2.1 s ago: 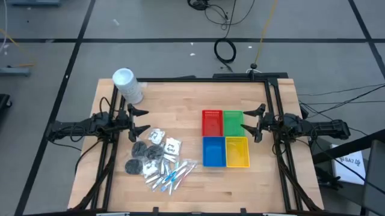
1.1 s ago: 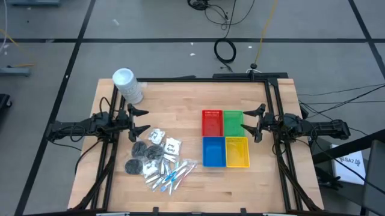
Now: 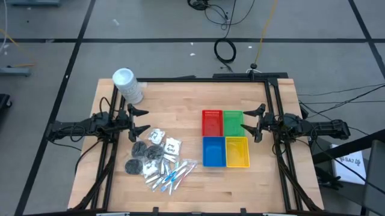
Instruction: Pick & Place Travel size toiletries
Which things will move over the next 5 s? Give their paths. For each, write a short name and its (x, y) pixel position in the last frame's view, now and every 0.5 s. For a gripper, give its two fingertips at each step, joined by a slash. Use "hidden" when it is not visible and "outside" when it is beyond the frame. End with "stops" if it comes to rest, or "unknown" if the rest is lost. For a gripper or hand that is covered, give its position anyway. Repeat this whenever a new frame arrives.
robot's left gripper: (150, 113)/(151, 126) (150, 113)/(151, 126) (150, 113)/(151, 126) (150, 113)/(151, 126) (150, 112)/(151, 125) (147, 106)/(150, 117) (150, 118)/(154, 127) (153, 126)/(157, 137) (156, 129)/(160, 140) (157, 132)/(160, 140) (160, 133)/(161, 136)

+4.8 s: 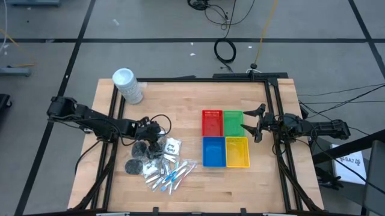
small white toiletry packet: (158, 136) (165, 131) (176, 113) (189, 104) (201, 107) (204, 108) (203, 110) (203, 110) (203, 110) (210, 110) (223, 115)
robot's left gripper: (158, 133)/(160, 137) (167, 129)/(167, 132) (178, 104)/(178, 107) (189, 103)/(190, 106) (205, 106)/(205, 109) (205, 107)/(205, 110) (205, 108)/(205, 111) (205, 109)/(205, 112) (204, 104)/(205, 109) (195, 95)/(201, 110) (179, 94)/(185, 105)
robot's right gripper: (239, 127)/(241, 116) (239, 127)/(241, 116) (244, 121)/(244, 111) (242, 116)/(245, 107) (233, 117)/(237, 107) (213, 114)/(217, 103) (205, 111)/(208, 101) (205, 110)/(206, 108) (206, 109)/(206, 109) (212, 106)/(212, 106) (225, 115)/(225, 114)

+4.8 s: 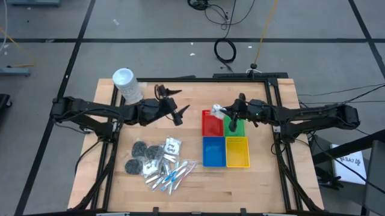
small white toiletry packet: (218, 111) (228, 120) (232, 120) (233, 122) (232, 125) stops
white printed toiletry packet: (173, 146) (173, 146) (173, 146) (173, 146) (173, 146) (173, 146) (173, 146) (173, 146) (173, 146) (173, 141) (180, 116)
robot's left gripper: (183, 91)/(190, 105) (175, 95)/(181, 104) (174, 97)/(179, 104) (173, 95)/(179, 102) (173, 95)/(179, 103) (181, 113)/(183, 122) (170, 132)/(173, 140) (167, 138)/(172, 144) (167, 141)/(171, 145) (171, 139)/(171, 139) (176, 110)/(176, 110)
robot's right gripper: (221, 110)/(221, 109) (233, 116)/(233, 116) (235, 118)/(235, 118) (234, 121)/(236, 118) (233, 121)/(237, 113) (232, 115)/(236, 106) stops

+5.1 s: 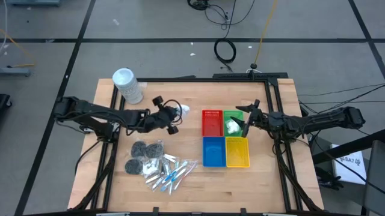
white printed toiletry packet: (182, 111) (193, 108) (203, 110) (210, 112) (210, 112) (210, 112) (211, 112) (220, 113) (231, 119) (233, 121) (233, 121)
robot's left gripper: (179, 108)/(179, 108) (191, 105)/(191, 105) (198, 107)/(198, 107) (206, 109)/(206, 109) (206, 109)/(206, 110) (206, 112)/(207, 112) (203, 108)/(206, 117) (182, 97)/(187, 107) stops
robot's right gripper: (231, 116)/(235, 107) (224, 116)/(228, 107) (213, 117)/(217, 107) (208, 118)/(211, 108) (208, 117)/(211, 110) (209, 115)/(210, 112) (210, 115)/(210, 113) (222, 116)/(222, 115) (233, 123)/(234, 122) (237, 125)/(238, 124) (234, 125)/(236, 122)

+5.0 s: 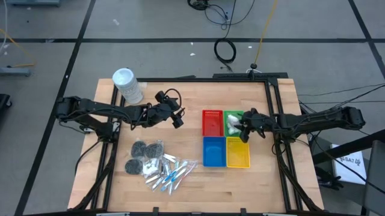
robot's left gripper: (179, 99)/(185, 108) (179, 99)/(185, 108) (179, 99)/(185, 108) (175, 129)/(177, 138) (161, 151)/(167, 157) (149, 166)/(157, 169) (148, 165)/(156, 169) (149, 168)/(157, 173) (145, 165)/(154, 169) (144, 164)/(153, 167) (147, 166)/(153, 168)
robot's right gripper: (234, 125)/(236, 122) (232, 124)/(236, 116) (230, 123)/(231, 119) (230, 122)/(230, 119) (228, 130)/(228, 121) stops

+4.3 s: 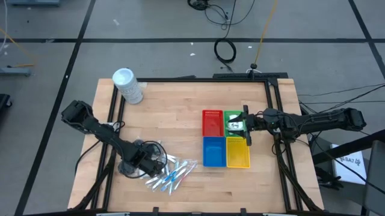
clear-wrapped white toiletry packet: (147, 167) (149, 166) (151, 164) (167, 153) (190, 137) (204, 132) (209, 132) (213, 133) (217, 134) (217, 134) (219, 130)
robot's left gripper: (145, 164)/(153, 167) (146, 165)/(154, 168) (152, 165)/(152, 165) (170, 154)/(170, 154) (194, 135)/(194, 135) (200, 132)/(200, 132) (203, 134)/(203, 134) (214, 131)/(214, 131) (219, 131)/(219, 131) (219, 131)/(219, 131) (213, 127)/(210, 136)
robot's right gripper: (228, 130)/(228, 122) (228, 131)/(228, 122) (228, 131)/(228, 122) (228, 131)/(228, 122) (228, 131)/(227, 122) (222, 130)/(222, 122) (215, 128)/(214, 118) (218, 132)/(216, 120) (219, 136)/(216, 127) (219, 135)/(219, 134) (219, 133)/(218, 132)

